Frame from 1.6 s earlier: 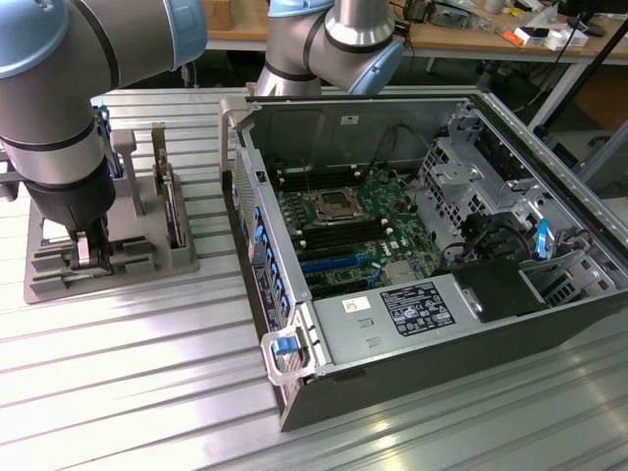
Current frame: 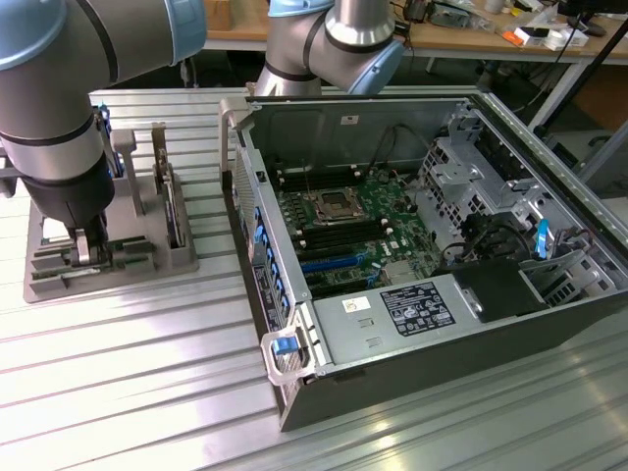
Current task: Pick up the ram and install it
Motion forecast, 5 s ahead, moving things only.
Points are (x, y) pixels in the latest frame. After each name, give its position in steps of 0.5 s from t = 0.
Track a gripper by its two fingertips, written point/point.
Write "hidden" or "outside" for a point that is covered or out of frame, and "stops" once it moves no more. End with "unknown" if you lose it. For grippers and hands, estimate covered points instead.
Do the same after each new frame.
green RAM stick: (90, 265) (87, 259) (83, 252) (80, 247) (77, 241) (75, 235) (72, 230) (67, 221) (63, 213) (59, 207) (55, 199)
gripper: (105, 261)/(105, 262) (101, 251)/(101, 252) (97, 244)/(97, 245) (95, 239)/(95, 240) (93, 233)/(93, 234) (90, 225)/(90, 226) (88, 220)/(88, 221) (85, 213)/(85, 214) (81, 204)/(81, 205) (79, 197)/(79, 198) (76, 191)/(76, 192)

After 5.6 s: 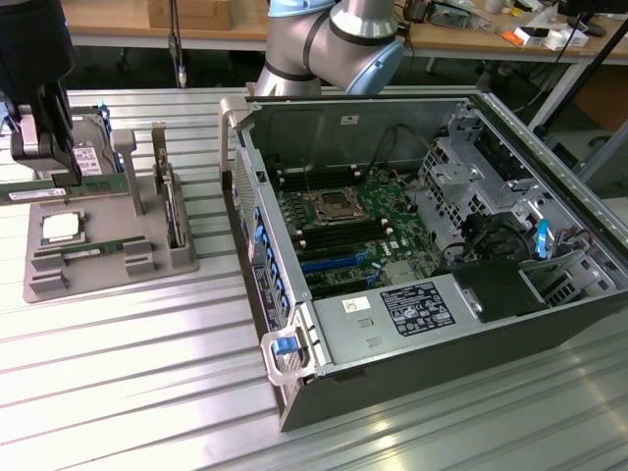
green RAM stick: (51, 189) (47, 183) (43, 176) (39, 169) (35, 161) (30, 152) (25, 141) (21, 130) (18, 121) (14, 111) (10, 101)
gripper: (71, 180)/(71, 181) (68, 172)/(68, 173) (66, 165)/(65, 167) (62, 157)/(62, 158) (58, 148)/(58, 149) (55, 140)/(55, 141) (51, 130)/(51, 131) (47, 120)/(47, 122) (43, 111)/(43, 112) (38, 98)/(38, 99) (34, 88)/(34, 89)

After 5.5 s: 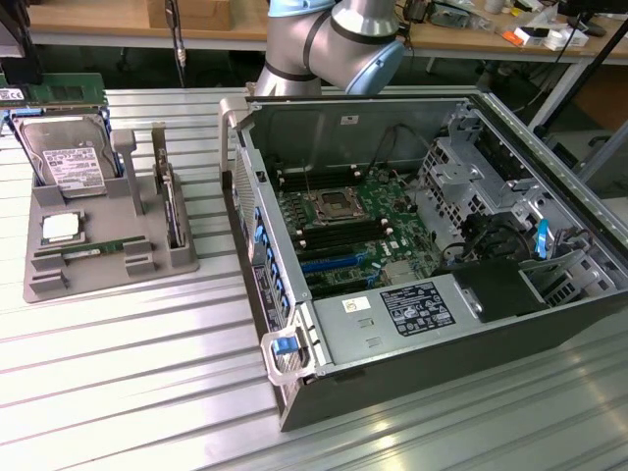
green RAM stick: (7, 91) (36, 91) (64, 94) (91, 100) (117, 109) (139, 115) (159, 119) (179, 122) (197, 125) (223, 127) (247, 128)
gripper: (31, 79)/(30, 80) (59, 79)/(59, 80) (90, 79)/(91, 81) (113, 90)/(113, 91) (134, 98)/(134, 99) (159, 104)/(159, 106) (184, 109)/(184, 110) (198, 112)/(199, 113) (217, 114)/(218, 115) (243, 117)/(243, 118) (264, 119)/(264, 120)

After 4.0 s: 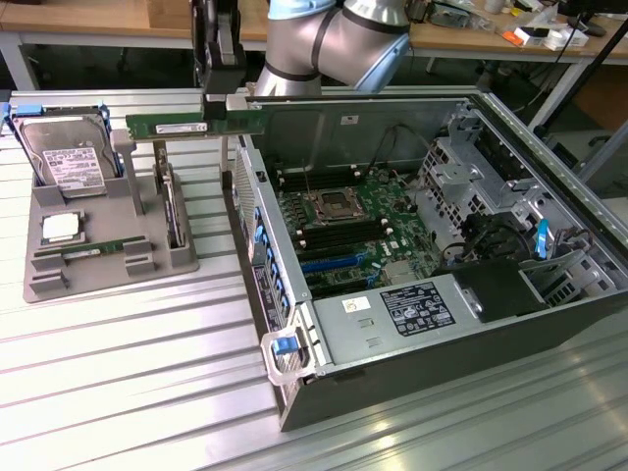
green RAM stick: (197, 125) (223, 127) (247, 128) (269, 130) (296, 131) (320, 132) (344, 134) (364, 135) (384, 135) (400, 135) (413, 135)
gripper: (217, 114)/(218, 115) (243, 117)/(243, 118) (264, 119)/(264, 120) (286, 120)/(287, 121) (311, 122)/(311, 123) (333, 123)/(334, 124) (355, 124)/(355, 125) (377, 125)/(378, 126) (397, 126)/(397, 127) (413, 126)/(413, 127) (426, 126)/(427, 127)

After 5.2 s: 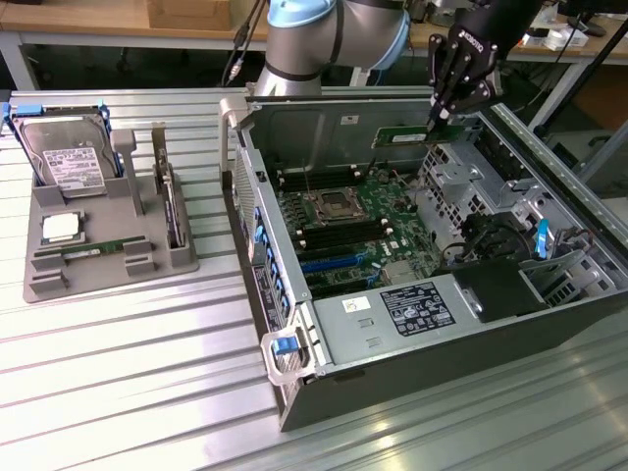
green RAM stick: (418, 135) (422, 135) (424, 135) (424, 135) (421, 138) (419, 141) (417, 145) (415, 150) (414, 154) (413, 157) (411, 160)
gripper: (430, 126)/(431, 127) (437, 126)/(437, 127) (437, 126)/(437, 127) (436, 126)/(437, 127) (434, 129)/(434, 130) (432, 132)/(432, 133) (430, 136)/(431, 137) (428, 141)/(428, 141) (425, 145)/(426, 146) (423, 150)/(424, 151) (422, 152)/(423, 153)

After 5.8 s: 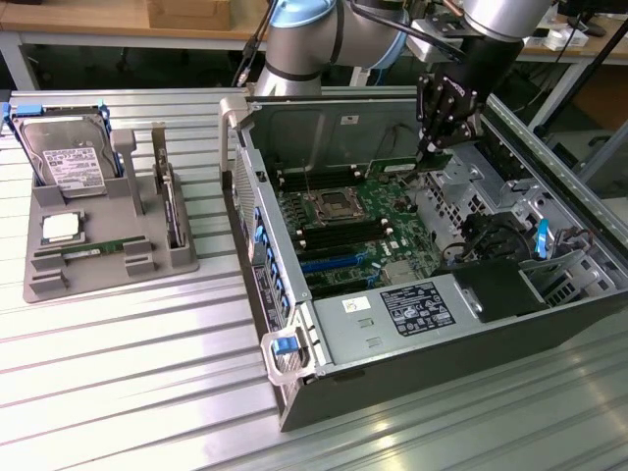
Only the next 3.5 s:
gripper: (420, 156)/(421, 157) (419, 158)/(420, 159) (418, 160)/(419, 161) (417, 161)/(418, 162) (416, 162)/(417, 163) (415, 164)/(416, 165) stops

